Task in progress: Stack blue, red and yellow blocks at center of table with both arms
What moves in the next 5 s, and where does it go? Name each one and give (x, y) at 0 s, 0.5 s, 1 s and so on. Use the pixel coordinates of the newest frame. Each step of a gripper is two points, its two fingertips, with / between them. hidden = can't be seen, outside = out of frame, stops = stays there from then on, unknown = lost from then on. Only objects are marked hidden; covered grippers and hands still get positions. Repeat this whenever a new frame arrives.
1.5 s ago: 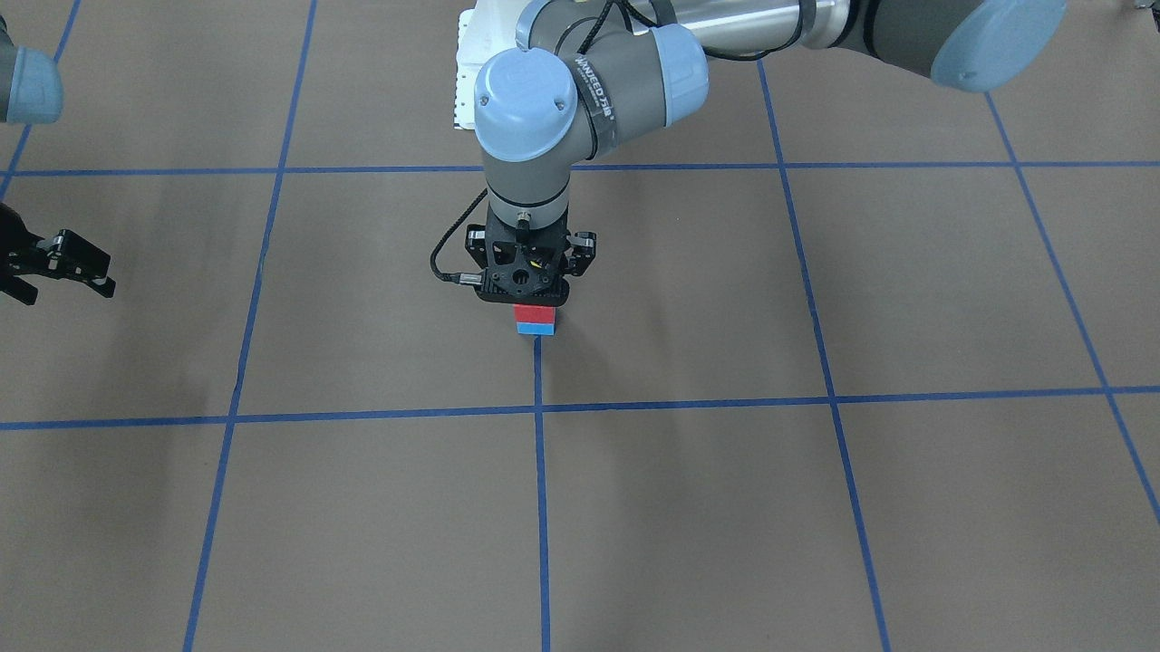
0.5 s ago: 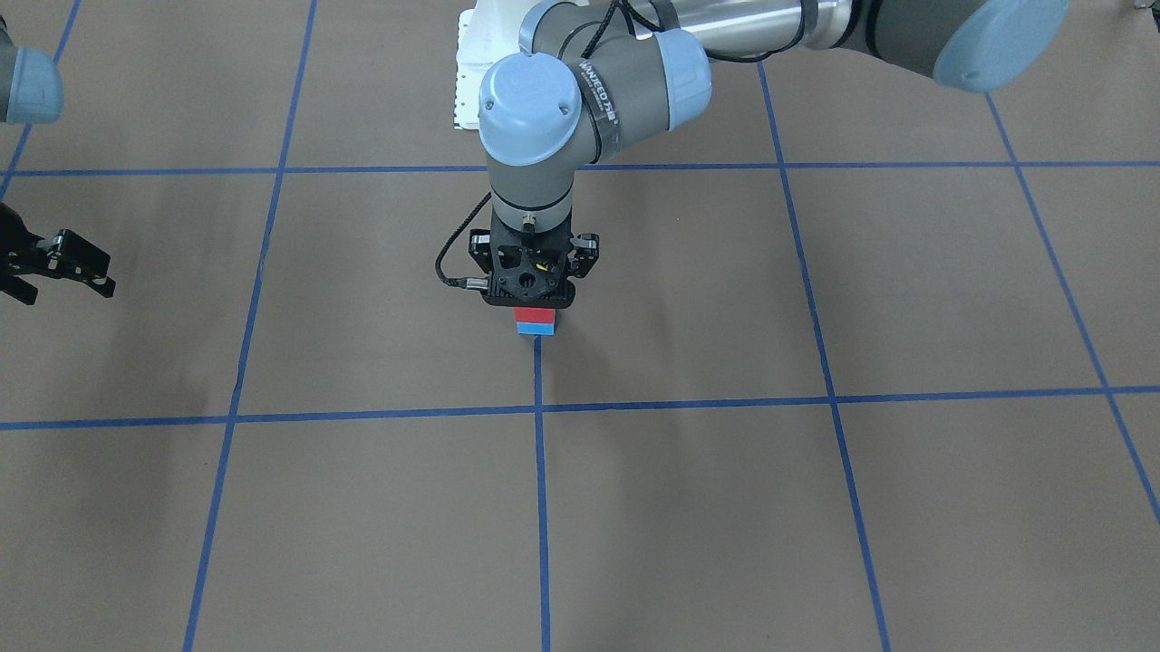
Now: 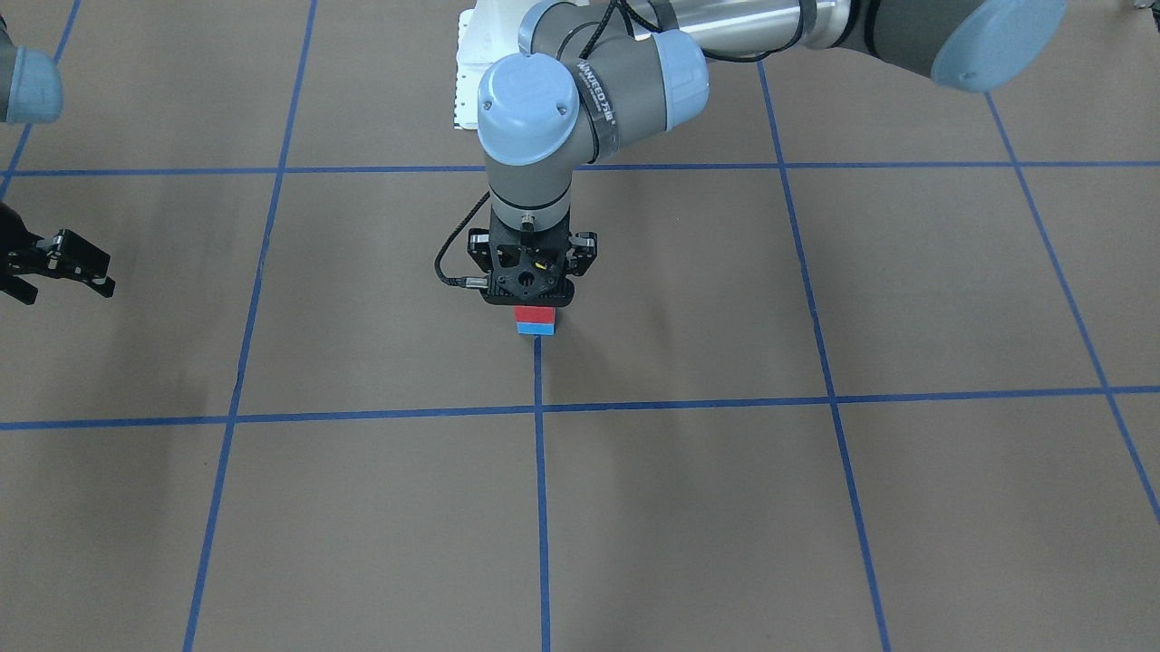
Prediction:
robot's left gripper: (554, 287)/(514, 285) (554, 287)/(514, 285) (554, 287)/(514, 285) (554, 288)/(514, 286) (554, 288)/(514, 286) (554, 288)/(514, 286) (554, 289)/(514, 287) (560, 288)/(503, 285) (569, 284)/(498, 280) (687, 253)/(614, 247) (944, 232)/(865, 221)
robot's right gripper: (115, 290)/(44, 297) (115, 290)/(44, 297) (115, 290)/(44, 297) (115, 290)/(44, 297) (115, 290)/(44, 297) (115, 290)/(44, 297) (116, 290)/(44, 296) (115, 290)/(44, 297) (116, 289)/(45, 296) (103, 289)/(32, 296) (71, 293)/outside

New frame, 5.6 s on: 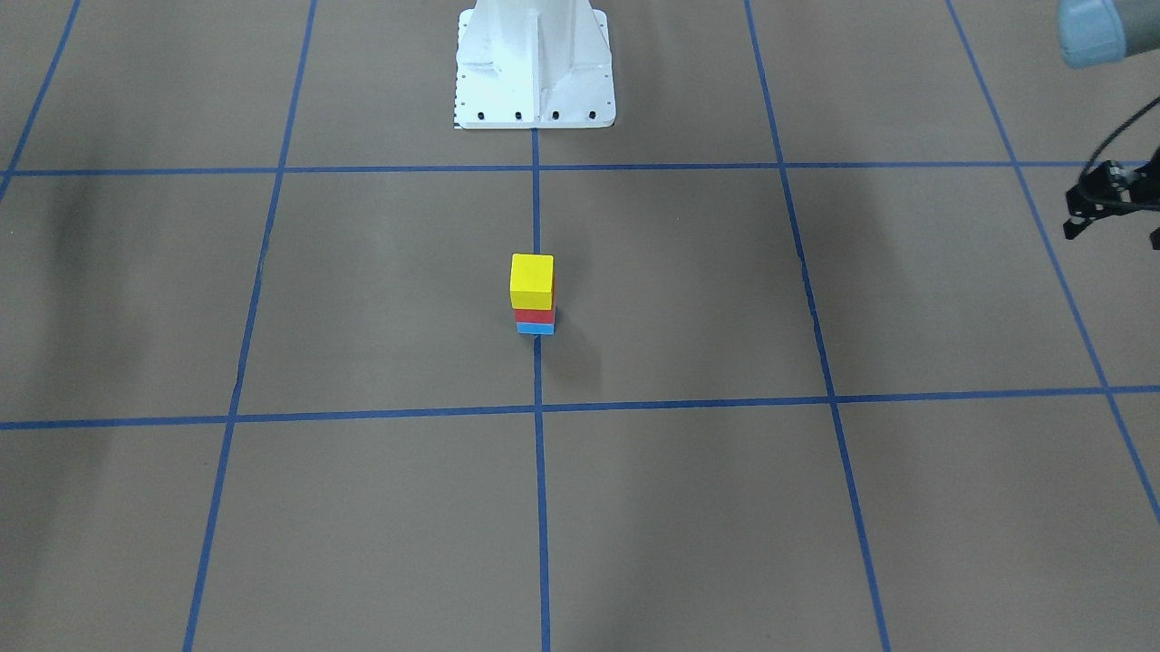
robot's left gripper: (1157, 243)/(1076, 234) outside outside outside outside outside outside outside outside outside outside

